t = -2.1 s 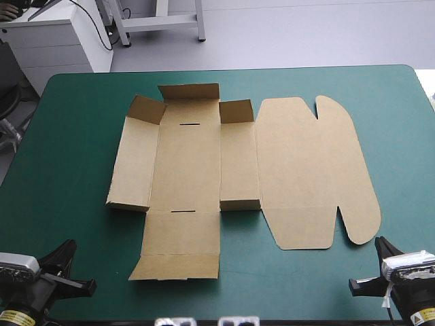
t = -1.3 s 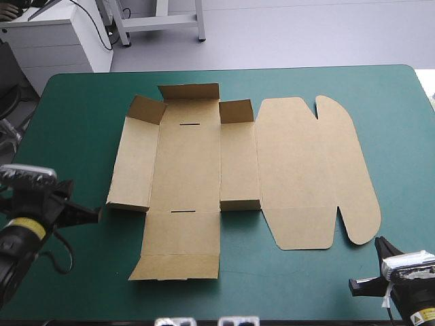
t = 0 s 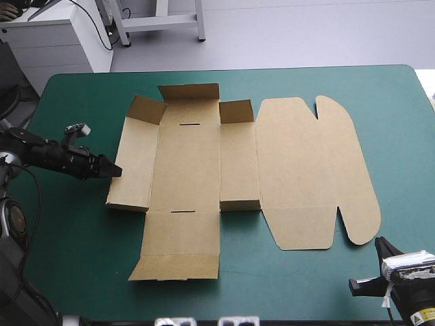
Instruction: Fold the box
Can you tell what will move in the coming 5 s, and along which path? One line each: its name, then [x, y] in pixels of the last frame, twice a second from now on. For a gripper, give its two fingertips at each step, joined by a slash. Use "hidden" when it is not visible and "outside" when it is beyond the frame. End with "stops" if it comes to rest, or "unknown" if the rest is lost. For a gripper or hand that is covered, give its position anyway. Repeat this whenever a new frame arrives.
brown cardboard box: [241, 176] [242, 176] [242, 176] [241, 175] [236, 175] [233, 185] [230, 195] [232, 217] [226, 220] [224, 219] [222, 218]
left gripper: [122, 170]/[120, 175] [139, 172]/[131, 181] [152, 174]/[141, 186] [146, 177]/[143, 181] [147, 165]/[144, 169] [177, 136]/[176, 141] [206, 109]/[207, 114] [202, 127]/[203, 132] [196, 130]/[196, 135] [197, 127]/[197, 132] [196, 125]/[196, 130]
right gripper: [377, 238]/[382, 237] [377, 238]/[382, 237] [377, 238]/[382, 237] [377, 238]/[382, 237] [377, 238]/[382, 237] [377, 238]/[382, 237] [377, 238]/[382, 237] [377, 238]/[382, 237] [377, 237]/[382, 236] [383, 217]/[388, 215] [355, 190]/[360, 188]

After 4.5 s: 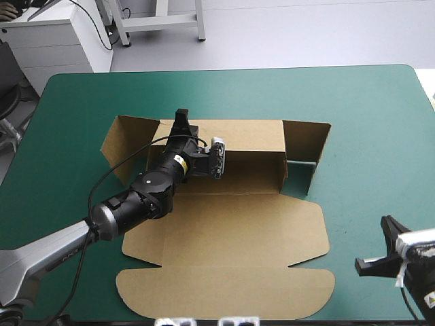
brown cardboard box: [224, 219] [222, 218] [220, 217] [217, 217] [216, 215] [215, 215] [215, 215] [215, 216] [214, 217] [216, 217] [222, 219]
right gripper: [383, 217]/[389, 216] [356, 191]/[360, 189] [328, 164]/[332, 161] [301, 138]/[303, 134] [299, 168]/[306, 155] [294, 163]/[298, 158] [282, 172]/[296, 160] [273, 163]/[288, 155] [267, 159]/[282, 152] [267, 160]/[278, 156] [267, 158]/[275, 156]

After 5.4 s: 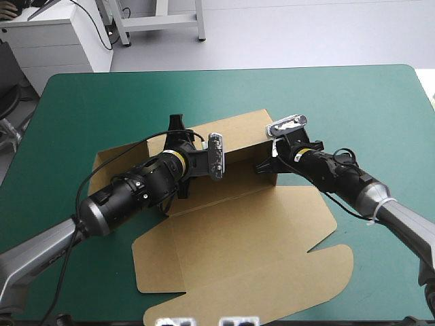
brown cardboard box: [228, 222] [234, 220] [243, 217] [258, 205] [266, 198] [257, 181] [257, 188] [259, 194] [261, 200] stops
left gripper: [192, 134]/[194, 148] [179, 127]/[187, 150] [160, 121]/[172, 147] [118, 112]/[120, 123] [102, 120]/[101, 125] [99, 166]/[101, 171] [102, 195]/[104, 199] [84, 203]/[87, 206] [64, 210]/[68, 212] [67, 211]/[71, 213] [69, 212]/[73, 213]
right gripper: [266, 156]/[272, 154] [271, 151]/[277, 149] [279, 144]/[284, 142] [295, 128]/[301, 126] [299, 117]/[305, 116] [289, 114]/[295, 112] [289, 118]/[296, 117] [288, 121]/[300, 118] [286, 124]/[304, 120] [287, 128]/[304, 124] [289, 133]/[304, 129]

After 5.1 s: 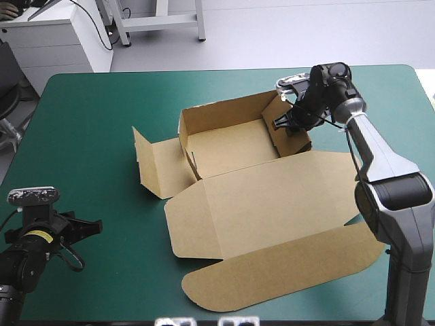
brown cardboard box: [261, 200] [269, 171] [278, 141] [284, 121] [287, 118] [280, 120] [277, 127] [273, 148] [271, 153] [270, 153] [267, 153]
left gripper: [70, 212]/[74, 213] [74, 203]/[78, 204] [77, 194]/[82, 195] [84, 173]/[89, 175] [96, 132]/[100, 134] [133, 102]/[134, 107] [158, 89]/[157, 94] [166, 89]/[166, 93] [169, 90]/[169, 95] [171, 91]/[171, 96] [173, 92]/[173, 97]
right gripper: [289, 134]/[304, 130] [312, 107]/[324, 103] [335, 79]/[344, 77] [351, 60]/[358, 60] [356, 59]/[363, 58] [352, 58]/[359, 57] [346, 66]/[353, 65] [322, 78]/[329, 77] [312, 83]/[319, 82] [309, 86]/[316, 85] [303, 86]/[310, 85]

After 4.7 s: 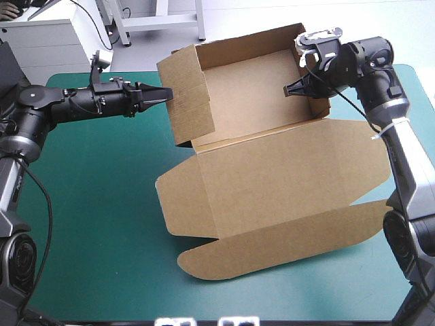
brown cardboard box: [270, 153] [264, 152] [259, 150] [255, 152] [251, 150] [251, 150] [249, 150] [246, 150] [243, 151] [246, 153] [243, 151]
left gripper: [172, 91]/[172, 96] [173, 92]/[173, 98] [175, 93]/[175, 99] [183, 94]/[183, 100] [174, 91]/[174, 97] [175, 94]/[175, 100] [176, 93]/[176, 99] [178, 91]/[178, 97] [174, 92]/[174, 98] [172, 98]/[172, 103] [175, 92]/[175, 98]
right gripper: [307, 87]/[314, 86] [300, 86]/[307, 84] [293, 84]/[300, 83] [291, 86]/[298, 85] [290, 86]/[296, 85] [290, 86]/[296, 85] [286, 88]/[292, 87] [282, 90]/[288, 89] [277, 90]/[284, 89] stops

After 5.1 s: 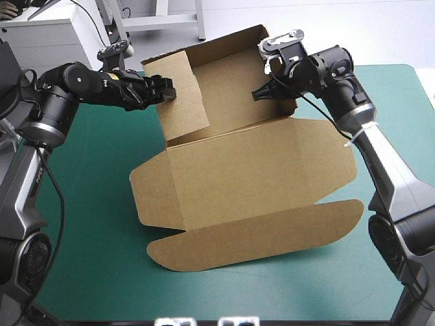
brown cardboard box: [242, 150] [237, 147] [234, 139] [231, 132] [235, 132] [234, 147] [232, 164] [231, 180] [230, 190] [229, 200] [229, 200]
left gripper: [175, 91]/[175, 97] [170, 87]/[170, 93] [168, 78]/[169, 84] [166, 73]/[167, 79] [170, 74]/[171, 80] [171, 88]/[166, 93] [170, 103]/[160, 107] [170, 118]/[154, 121] [174, 133]/[157, 135] [178, 148]/[161, 148] [180, 138]/[161, 138]
right gripper: [275, 90]/[281, 88] [271, 87]/[277, 85] [271, 80]/[278, 79] [275, 76]/[282, 75] [277, 78]/[283, 76] [274, 89]/[280, 87] [270, 101]/[277, 100] [266, 114]/[273, 112] [263, 128]/[274, 126] [261, 142]/[274, 140] [261, 131]/[277, 128]

